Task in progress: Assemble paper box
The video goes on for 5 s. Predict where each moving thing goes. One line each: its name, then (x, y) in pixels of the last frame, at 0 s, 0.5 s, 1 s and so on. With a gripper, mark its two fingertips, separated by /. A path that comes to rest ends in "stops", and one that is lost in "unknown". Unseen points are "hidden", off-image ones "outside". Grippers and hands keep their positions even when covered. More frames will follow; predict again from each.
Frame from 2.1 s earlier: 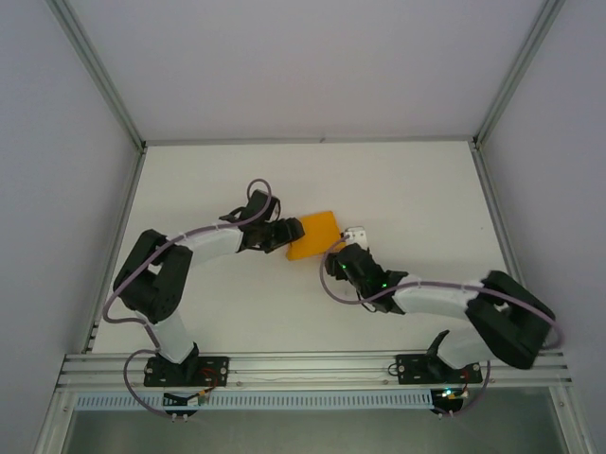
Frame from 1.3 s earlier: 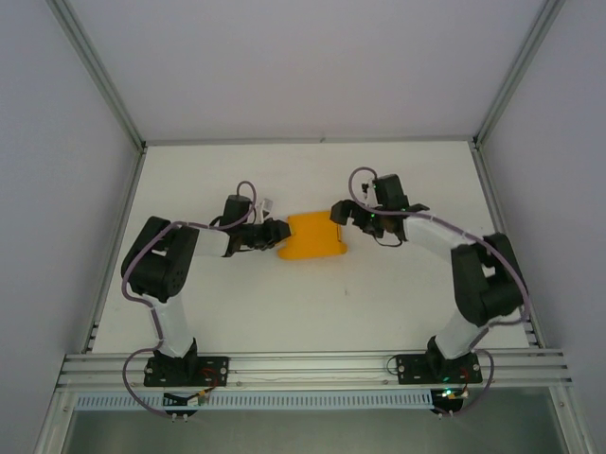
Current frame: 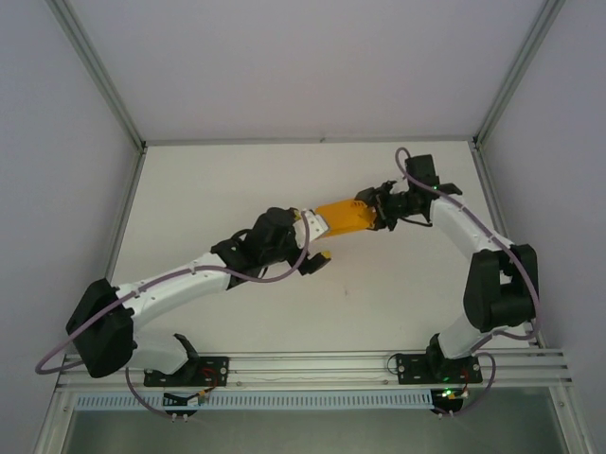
orange paper box: (339, 219) (339, 218) (339, 222) (328, 249) (322, 257) (323, 257) (322, 256) (318, 256) (315, 254) stops
robot's left gripper: (306, 217)/(326, 249) (306, 210)/(321, 239) (312, 223)/(318, 237) (303, 248)/(306, 261) (300, 255)/(303, 268) (300, 254)/(303, 267) (299, 253)/(303, 266) (299, 253)/(303, 265) (280, 224)/(301, 247) (287, 246)/(287, 246) (287, 246)/(287, 246)
robot's right gripper: (351, 205)/(357, 217) (350, 206)/(355, 219) (348, 202)/(358, 226) (364, 191)/(390, 189) (346, 233)/(358, 224) (348, 239)/(352, 236) (347, 236)/(347, 236) (346, 235)/(346, 235) (343, 234)/(343, 234) stops

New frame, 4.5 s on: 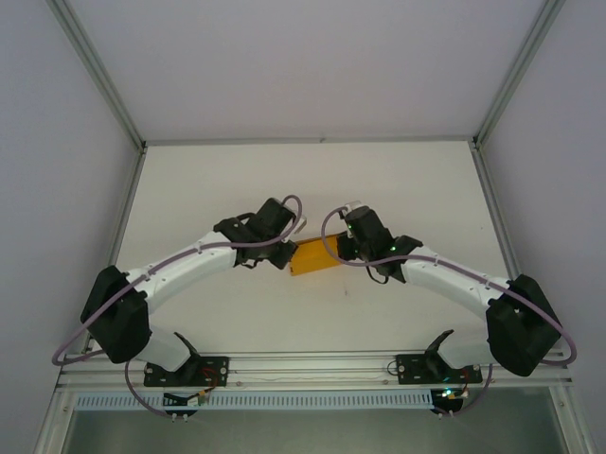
orange paper box: (314, 254) (313, 255) (312, 256) (318, 258) (320, 261) (320, 264) (320, 268) stops
robot's left gripper: (287, 246)/(287, 247) (287, 246)/(287, 246) (288, 249)/(288, 249) (291, 251)/(291, 251) (290, 252)/(290, 252) (273, 256)/(299, 263) (276, 253)/(310, 263) (290, 263)/(298, 263) (298, 260)/(298, 260) (265, 230)/(300, 235) (233, 240)/(270, 243)
robot's right gripper: (343, 235)/(343, 235) (342, 239)/(342, 239) (342, 239)/(342, 239) (337, 250)/(349, 247) (337, 229)/(353, 230) (340, 240)/(351, 241) (341, 241)/(350, 243) (342, 243)/(347, 243) (347, 242)/(350, 241) (329, 235)/(360, 224) (317, 276)/(321, 242)

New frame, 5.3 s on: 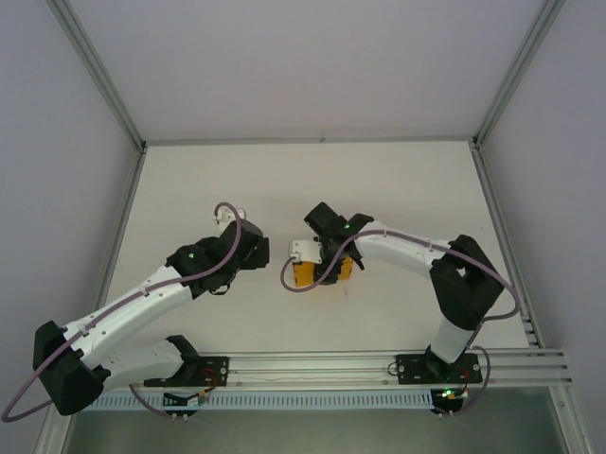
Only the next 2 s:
orange paper box: (323, 270) hidden (325, 247) stops
robot's left gripper: (221, 241)/(259, 242) (211, 239)/(250, 238) (201, 231)/(239, 227) (179, 231)/(213, 225) (184, 230)/(216, 225)
robot's right gripper: (317, 273)/(317, 251) (325, 245)/(327, 224) (324, 267)/(338, 233) (407, 225)/(441, 227) (403, 215)/(434, 219)

